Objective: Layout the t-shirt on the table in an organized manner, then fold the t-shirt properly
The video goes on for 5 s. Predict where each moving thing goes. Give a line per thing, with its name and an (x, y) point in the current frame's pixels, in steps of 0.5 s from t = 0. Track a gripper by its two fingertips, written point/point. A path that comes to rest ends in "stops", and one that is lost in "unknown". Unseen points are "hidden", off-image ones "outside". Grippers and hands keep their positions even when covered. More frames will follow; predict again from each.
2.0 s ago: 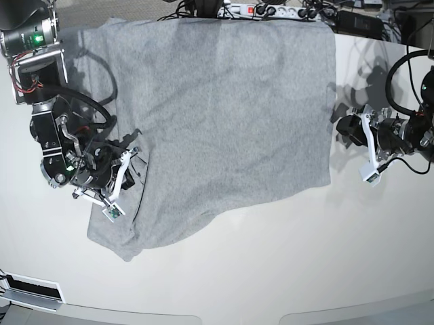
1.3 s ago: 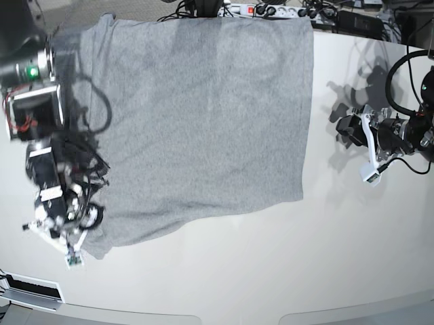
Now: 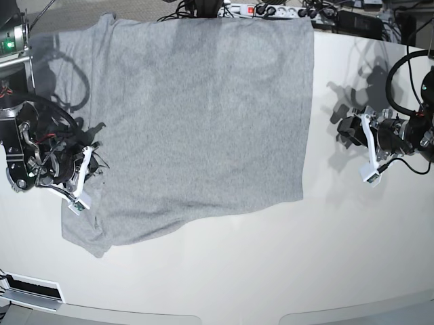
grey t-shirt: (174, 123) (172, 123) (167, 123) (167, 123) (167, 123) (167, 123) (167, 123) (165, 123) (158, 120) (142, 111) (139, 108)
robot's left gripper: (357, 137)/(347, 129) (357, 136)/(347, 129) (355, 140)/(345, 133) (374, 181)/(362, 180) (371, 179)/(355, 182) (351, 174)/(337, 178) (321, 188)/(307, 192) (280, 180)/(268, 178) (244, 204)/(242, 203) (188, 115)/(187, 113) (196, 141)/(182, 122)
robot's right gripper: (98, 170)/(96, 171) (52, 201)/(50, 201) (23, 196)/(2, 192) (64, 206)/(43, 207) (121, 181)/(121, 181) (148, 151)/(148, 151) (149, 146)/(148, 146) stops

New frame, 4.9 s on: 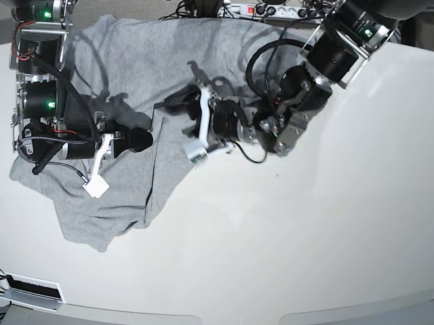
grey t-shirt: (139, 108) (139, 108) (138, 108) (136, 107) (136, 107) (136, 107) (134, 106) (134, 106) (140, 110) (151, 120) (172, 132)
robot's left gripper: (188, 126)/(179, 111) (223, 172)/(206, 168) (180, 113)/(164, 105) (134, 95)/(120, 76) (185, 135)/(162, 129) (195, 122)/(171, 117) (178, 116)/(172, 114) (168, 132)/(166, 131) (198, 170)/(196, 169) (270, 205)/(269, 203) (298, 260)/(296, 259)

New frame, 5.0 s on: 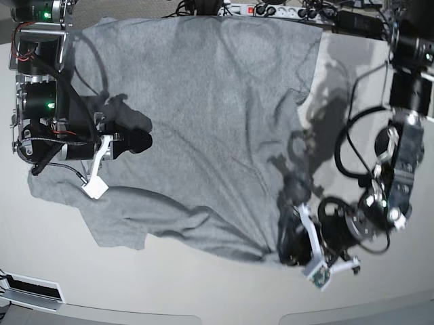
grey t-shirt: (172, 132) (191, 142) (191, 138) (191, 136) (192, 136) (201, 129) (206, 128) (210, 128) (214, 128) (214, 128) (219, 125)
robot's left gripper: (298, 260)/(296, 259) (315, 292)/(310, 289) (310, 262)/(310, 262) (289, 159)/(289, 159) (294, 107)/(294, 106) (338, 76)/(338, 76) (403, 136)/(403, 136) (368, 133)/(368, 133) (356, 128)/(356, 128) (356, 128)/(356, 128) (356, 132)/(356, 132)
robot's right gripper: (148, 147)/(148, 147) (148, 147)/(148, 147) (142, 182)/(142, 182) (129, 187)/(128, 188) (129, 189)/(128, 189) (113, 198)/(112, 199) (105, 213)/(104, 213) (121, 245)/(120, 245) (127, 235)/(126, 236) (128, 202)/(127, 202) (161, 168)/(161, 168)

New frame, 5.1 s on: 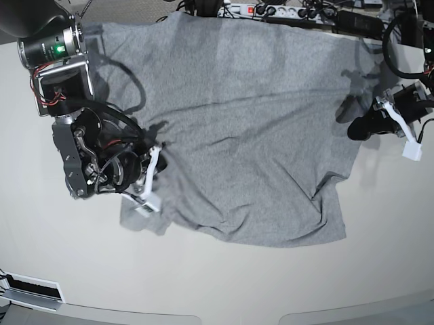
grey t-shirt: (220, 124) (220, 125) (218, 126) (216, 126) (215, 126) (214, 127) (212, 127) (212, 127) (206, 129) (194, 134) (193, 134)
robot's left gripper: (356, 131)/(356, 131) (356, 132)/(356, 131) (356, 131)/(356, 131) (358, 132)/(358, 132) (358, 133)/(358, 133) (358, 133)/(358, 133) (359, 134)/(359, 134) (362, 137)/(362, 137) (362, 138)/(362, 138) (364, 152)/(364, 151) (364, 150)/(364, 150)
robot's right gripper: (170, 164)/(169, 164) (148, 209)/(147, 210) (141, 188)/(140, 188) (96, 256)/(95, 256) (124, 199)/(124, 199) (121, 195)/(120, 195) (88, 232)/(87, 232) (126, 173)/(126, 173) (100, 185)/(100, 185) (77, 232)/(76, 232) (80, 171)/(79, 171)

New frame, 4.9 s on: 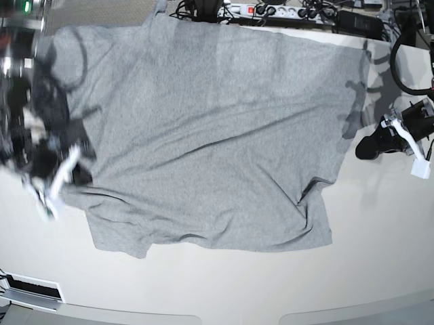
robot's left gripper: (364, 150)/(364, 150) (363, 146)/(363, 146) (363, 146)/(363, 146) (363, 146)/(363, 146) (363, 146)/(363, 146) (363, 146)/(363, 146) (388, 97)/(372, 97) (372, 70)/(357, 72) (367, 60)/(353, 62) (343, 63)/(342, 63) (363, 91)/(362, 90)
robot's right gripper: (92, 186)/(91, 186) (54, 91)/(53, 91) (49, 63)/(33, 57) (66, 50)/(53, 44) (66, 47)/(64, 46) (61, 68)/(60, 68) (60, 68)/(59, 68) (60, 68)/(59, 68) (60, 69)/(59, 69) (53, 74)/(52, 74) (47, 87)/(45, 88)

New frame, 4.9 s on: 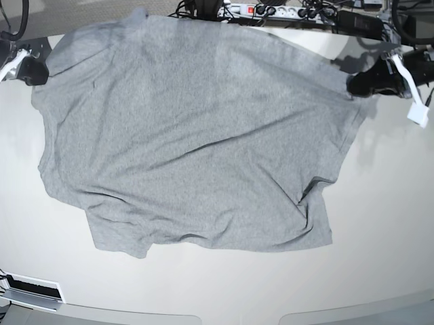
grey t-shirt: (190, 134) (192, 136) (194, 131) (195, 125) (196, 123) (196, 128) (195, 141) stops
robot's left gripper: (358, 88)/(357, 87) (379, 96)/(378, 95) (379, 56)/(378, 55) (375, 31)/(374, 30) (377, 25)/(376, 25) (380, 77)/(379, 76) (388, 95)/(387, 94) (357, 109)/(356, 108) (362, 117)/(360, 117) (375, 124)/(359, 113) (379, 125)/(363, 115)
robot's right gripper: (47, 86)/(45, 86) (35, 75)/(33, 75) (22, 55)/(20, 55) (24, 48)/(22, 48) (27, 49)/(25, 50) (19, 70)/(17, 71) (29, 88)/(28, 88) (30, 99)/(28, 99) (28, 103)/(27, 103) (26, 107)/(9, 110) (59, 70)/(44, 73)

